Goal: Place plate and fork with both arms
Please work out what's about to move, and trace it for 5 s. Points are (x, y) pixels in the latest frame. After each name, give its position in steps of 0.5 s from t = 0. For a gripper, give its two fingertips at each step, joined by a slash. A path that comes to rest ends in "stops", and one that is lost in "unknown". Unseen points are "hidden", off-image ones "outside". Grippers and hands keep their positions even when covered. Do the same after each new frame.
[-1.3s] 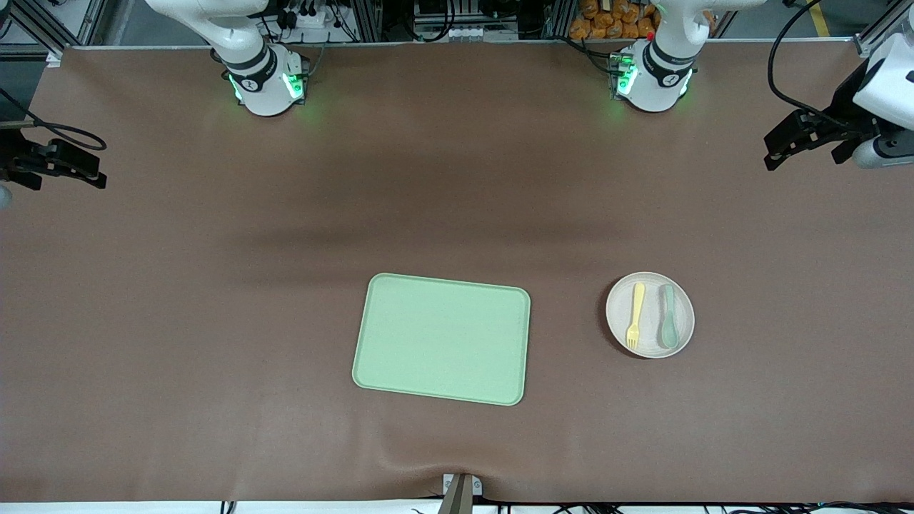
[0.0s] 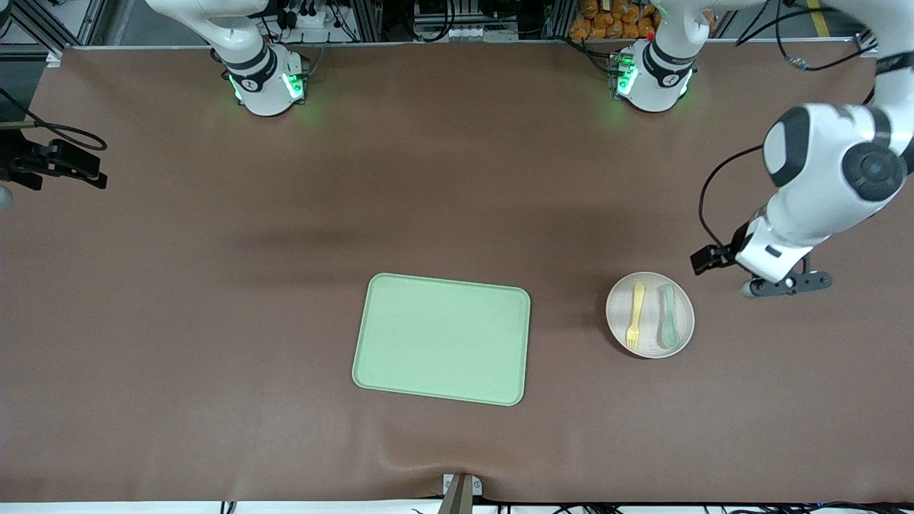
round beige plate: (650, 314) (650, 314) (650, 314) (649, 314) (629, 321) (610, 328) (573, 332) (504, 329) (472, 328) stops
yellow fork: (636, 316) (636, 316) (636, 316) (634, 316) (615, 323) (597, 329) (560, 334) (492, 331) (460, 328) stops
green spoon: (668, 317) (668, 317) (668, 317) (667, 317) (649, 325) (630, 332) (595, 337) (525, 335) (490, 334) stops
robot's left gripper: (698, 271)/(742, 265) (678, 294)/(716, 288) (672, 304)/(707, 298) (682, 307)/(712, 301) (687, 309)/(699, 306) (681, 318)/(684, 318) (618, 326)/(620, 326) (535, 324)/(536, 324) (509, 323)/(511, 323) (502, 328)/(527, 326) (594, 299)/(641, 291)
robot's right gripper: (43, 184)/(102, 183) (43, 184)/(103, 183) (43, 184)/(103, 183) (43, 184)/(103, 183) (43, 184)/(103, 183) (43, 184)/(103, 183) (43, 184)/(103, 183) (43, 184)/(103, 183) (88, 208)/(142, 204) (222, 263)/(264, 251) (369, 313)/(405, 299)

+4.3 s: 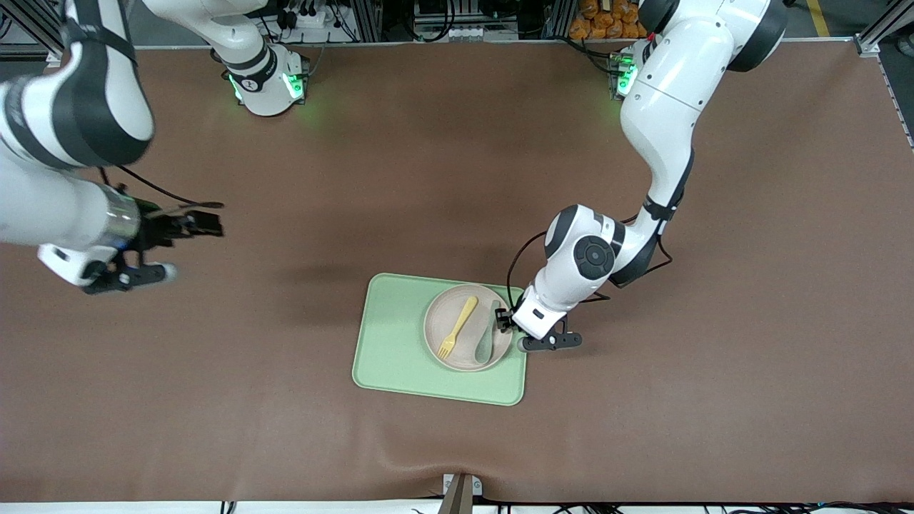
yellow fork: (457, 328) (457, 328) (457, 328) (457, 328) (457, 328) (457, 328) (457, 329) (460, 334) (431, 341) (412, 338) (394, 336)
robot's left gripper: (502, 329)/(517, 327) (548, 314)/(592, 308) (662, 258)/(712, 246) (724, 203)/(776, 191) (758, 178)/(812, 171) (754, 166)/(811, 160) (755, 167)/(813, 160) (750, 166)/(808, 160) (746, 167)/(803, 162) stops
robot's right gripper: (173, 241)/(219, 231) (330, 302)/(367, 289) (424, 314)/(461, 300) (446, 321)/(482, 305) (450, 318)/(487, 308) (443, 319)/(481, 317) (443, 317)/(477, 321) (460, 319)/(467, 320) (431, 326)/(437, 327) (396, 325)/(401, 326) (333, 332)/(366, 332)

